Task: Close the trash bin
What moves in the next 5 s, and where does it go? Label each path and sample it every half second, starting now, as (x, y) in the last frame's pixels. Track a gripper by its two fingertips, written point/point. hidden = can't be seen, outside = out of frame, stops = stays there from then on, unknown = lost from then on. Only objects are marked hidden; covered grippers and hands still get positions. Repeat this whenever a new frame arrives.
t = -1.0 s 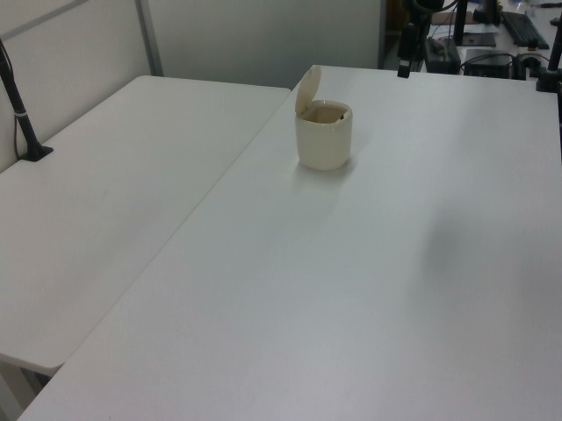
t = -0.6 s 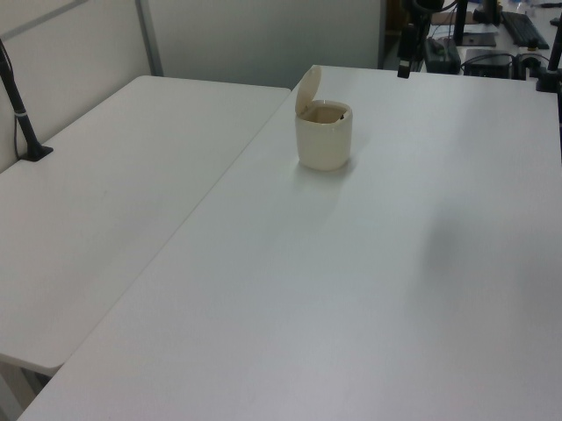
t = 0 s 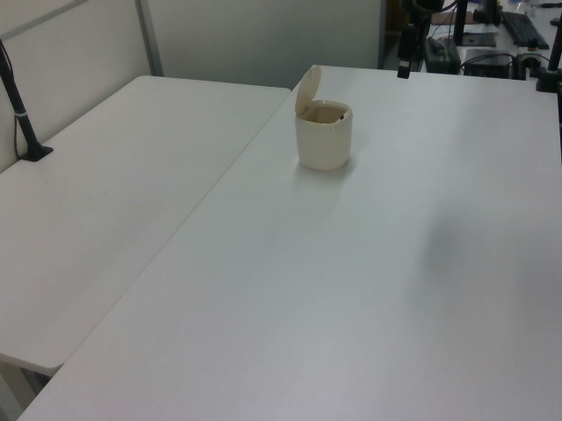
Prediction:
cream trash bin lid: (308, 89) (308, 89) (308, 89) (308, 89) (308, 89) (308, 89) (308, 89) (308, 89) (310, 90) (316, 95) (323, 107)
gripper: (414, 62)/(403, 77) (413, 61)/(396, 75) (374, 51)/(349, 53) (324, 36)/(321, 35) (299, 49)/(298, 49) (298, 59)/(298, 59) (299, 65)/(299, 65) (302, 69)/(301, 69) (309, 68)/(308, 68) (320, 81)/(320, 81) (328, 103)/(328, 103)

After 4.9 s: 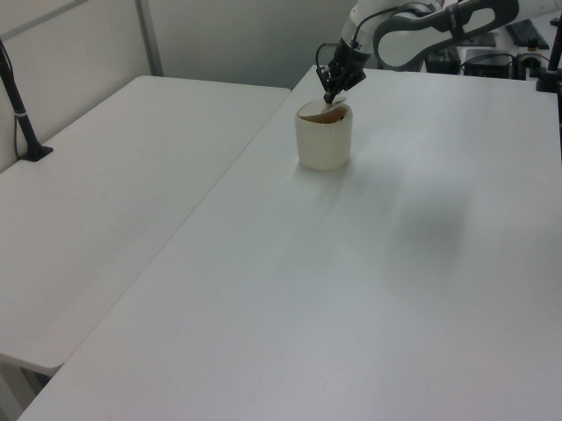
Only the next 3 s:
gripper: (327, 101)/(327, 101) (333, 113)/(333, 113) (333, 114)/(333, 114) (352, 80)/(351, 80) (414, 49)/(394, 53) (428, 52)/(409, 67) (420, 59)/(404, 74)

